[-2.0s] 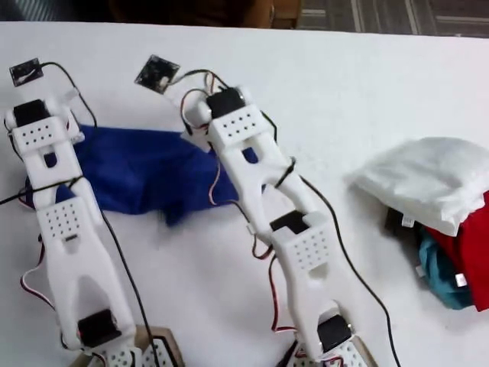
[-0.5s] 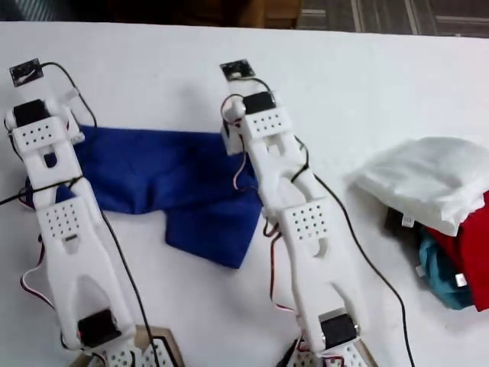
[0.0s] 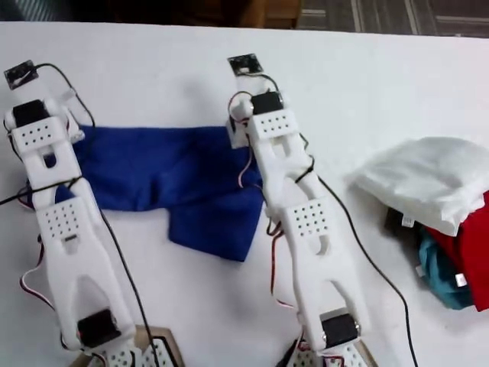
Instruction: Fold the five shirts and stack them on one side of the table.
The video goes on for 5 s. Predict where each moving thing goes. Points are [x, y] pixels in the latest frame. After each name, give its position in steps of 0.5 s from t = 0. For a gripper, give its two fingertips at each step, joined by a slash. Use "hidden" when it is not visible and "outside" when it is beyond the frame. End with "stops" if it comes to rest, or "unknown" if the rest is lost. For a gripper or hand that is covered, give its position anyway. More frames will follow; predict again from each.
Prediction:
blue shirt: [161, 179] [161, 177] [160, 175] [159, 175] [159, 175] [159, 175] [159, 175] [159, 175] [157, 172] [154, 169] [152, 165]
left gripper: [72, 134]/[66, 138] [70, 129]/[65, 133] [65, 119]/[60, 124] [68, 122]/[61, 127] [77, 136]/[68, 139] [87, 149]/[74, 151] [90, 150]/[77, 152] [88, 150]/[75, 153] [83, 152]/[70, 155] [78, 154]/[65, 157] [72, 156]/[59, 160]
right gripper: [254, 141]/[260, 138] [258, 138]/[264, 137] [259, 138]/[266, 136] [263, 139]/[272, 136] [271, 142]/[283, 136] [278, 145]/[294, 135] [260, 189]/[278, 179] [221, 239]/[236, 227] [212, 236]/[223, 225] [210, 218]/[219, 211] [209, 201]/[215, 196]

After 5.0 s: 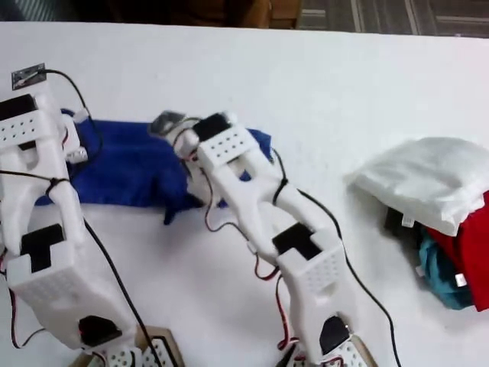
left gripper: [72, 156]/[59, 160] [71, 155]/[58, 159] [71, 155]/[58, 159] [71, 155]/[58, 159] [71, 155]/[58, 159] [71, 155]/[58, 159] [71, 155]/[58, 159] [71, 155]/[58, 159] [71, 155]/[58, 159] [46, 165]/[33, 171] [41, 169]/[28, 175]
right gripper: [209, 201]/[215, 196] [214, 160]/[219, 155] [212, 164]/[217, 160] [207, 154]/[213, 150] [202, 138]/[213, 130] [225, 117]/[241, 108] [219, 140]/[234, 130] [221, 162]/[235, 153] [205, 148]/[218, 138] [170, 185]/[181, 175] [194, 169]/[205, 160]

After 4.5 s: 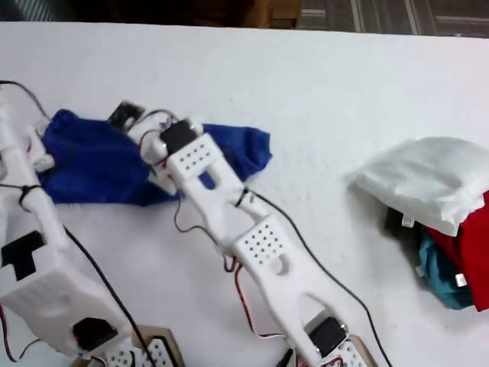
blue shirt: [147, 160] [147, 160] [147, 160] [147, 160] [147, 160] [147, 160] [147, 160] [147, 160] [147, 160] [143, 161] [121, 169]
left gripper: [46, 165]/[33, 171] [41, 169]/[28, 175] [36, 172]/[23, 180] [32, 175]/[20, 183] [31, 176]/[17, 185] [28, 180]/[10, 190] [28, 180]/[7, 193] [45, 177]/[19, 193] [50, 178]/[33, 190] [48, 182]/[39, 190] [23, 193]/[17, 199]
right gripper: [170, 185]/[181, 175] [194, 169]/[205, 160] [218, 153]/[229, 145] [211, 154]/[221, 146] [183, 167]/[192, 158] [160, 178]/[168, 169] [153, 173]/[161, 164] [198, 129]/[209, 119] [204, 125]/[215, 115] [211, 119]/[222, 109] [223, 112]/[234, 102]

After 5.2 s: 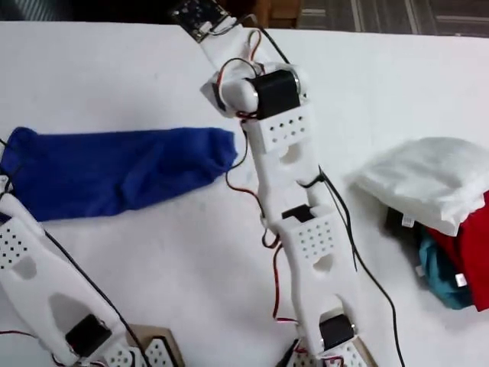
blue shirt: [112, 172] [140, 166] [168, 160] [185, 156] stops
left gripper: [13, 198]/[8, 203] [94, 167]/[88, 169] [174, 136]/[168, 136] [224, 117]/[213, 113] [201, 111]/[180, 106] [103, 122]/[87, 124] [129, 132]/[119, 133] [133, 132]/[124, 134] stops
right gripper: [228, 109]/[239, 99] [259, 99]/[271, 90] [291, 89]/[304, 82] [315, 82]/[328, 76] [306, 88]/[320, 82] [244, 118]/[257, 109] [214, 146]/[229, 138] [208, 148]/[231, 145] [209, 156]/[231, 154] [215, 149]/[239, 147] [221, 151]/[244, 147]

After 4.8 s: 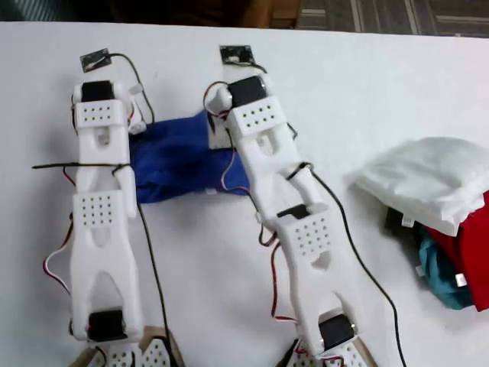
left gripper: [134, 133]/[125, 135] [134, 133]/[125, 135] [134, 133]/[125, 135] [134, 133]/[125, 135] [134, 133]/[125, 135] [134, 133]/[125, 135] [134, 133]/[125, 135] [134, 133]/[126, 135] [136, 133]/[127, 135] [121, 120]/[106, 122] [127, 118]/[105, 120]
right gripper: [219, 144]/[243, 142] [224, 160]/[246, 154] [230, 175]/[249, 166] [233, 171]/[239, 152] [223, 172]/[226, 151] [221, 171]/[223, 150] [230, 161]/[232, 141] [238, 186]/[241, 168] [237, 194]/[239, 178] [238, 194]/[240, 178] [253, 174]/[256, 158]

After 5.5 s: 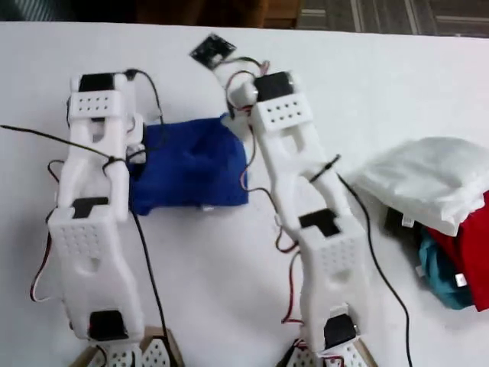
left gripper: [141, 171]/[119, 173] [142, 181]/[122, 183] [142, 181]/[122, 183] [137, 165]/[120, 166] [131, 148]/[117, 150] [123, 132]/[112, 134] [111, 129]/[99, 132] [117, 153]/[105, 157] [129, 162]/[117, 165] [146, 181]/[132, 182] [155, 196]/[141, 196]
right gripper: [241, 129]/[254, 120] [221, 132]/[230, 125] [238, 128]/[246, 124] [237, 136]/[245, 131] [235, 143]/[244, 139] [235, 149]/[244, 144] [228, 155]/[238, 150] [219, 186]/[230, 179] [229, 185]/[241, 179] [233, 148]/[244, 143] [232, 139]/[244, 135]

